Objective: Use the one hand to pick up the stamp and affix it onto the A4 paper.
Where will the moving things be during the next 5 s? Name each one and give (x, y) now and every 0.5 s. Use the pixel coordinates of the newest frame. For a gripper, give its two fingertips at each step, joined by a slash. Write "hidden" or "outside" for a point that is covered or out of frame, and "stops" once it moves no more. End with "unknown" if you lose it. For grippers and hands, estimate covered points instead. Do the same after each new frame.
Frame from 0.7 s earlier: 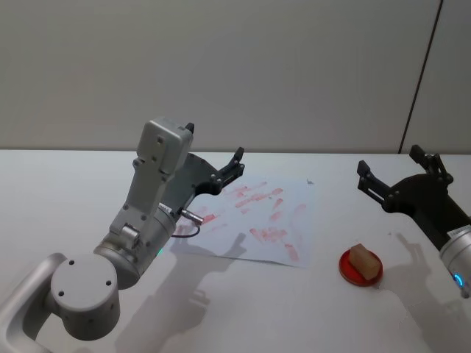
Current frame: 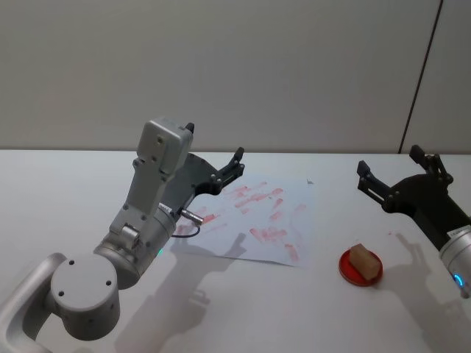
wooden stamp: (364, 262) (364, 262) (364, 262) (364, 262) (364, 262) (364, 262) (364, 262) (364, 262) (364, 262) (362, 262) (354, 240)
robot's right gripper: (360, 169)/(409, 154) (360, 170)/(409, 155) (370, 192)/(420, 176) (375, 232)/(426, 214) (366, 255)/(414, 233) (349, 263)/(393, 239) (344, 268)/(386, 246) (336, 268)/(375, 246) (341, 263)/(363, 250) (347, 259)/(357, 254) (343, 239)/(352, 234)

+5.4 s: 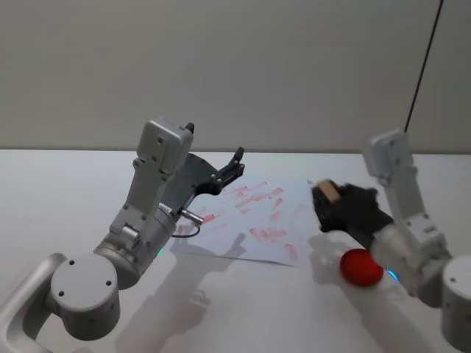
wooden stamp: (330, 198) (285, 195) (269, 218) (267, 239) (265, 243) (287, 227) (314, 206) (334, 208) (351, 226) (364, 242) (362, 251)
white paper with red marks: (245, 218) (245, 218) (245, 218) (246, 218) (247, 220) (250, 216) (254, 211) stops
robot's right gripper: (313, 194)/(323, 189) (265, 188)/(274, 182) (257, 220)/(265, 213) (254, 244)/(261, 237) (255, 247)/(263, 241) (262, 229)/(270, 223) (291, 192)/(300, 188) (335, 210)/(345, 206) (351, 229)/(362, 224) (351, 242)/(360, 237) (348, 250)/(359, 244)

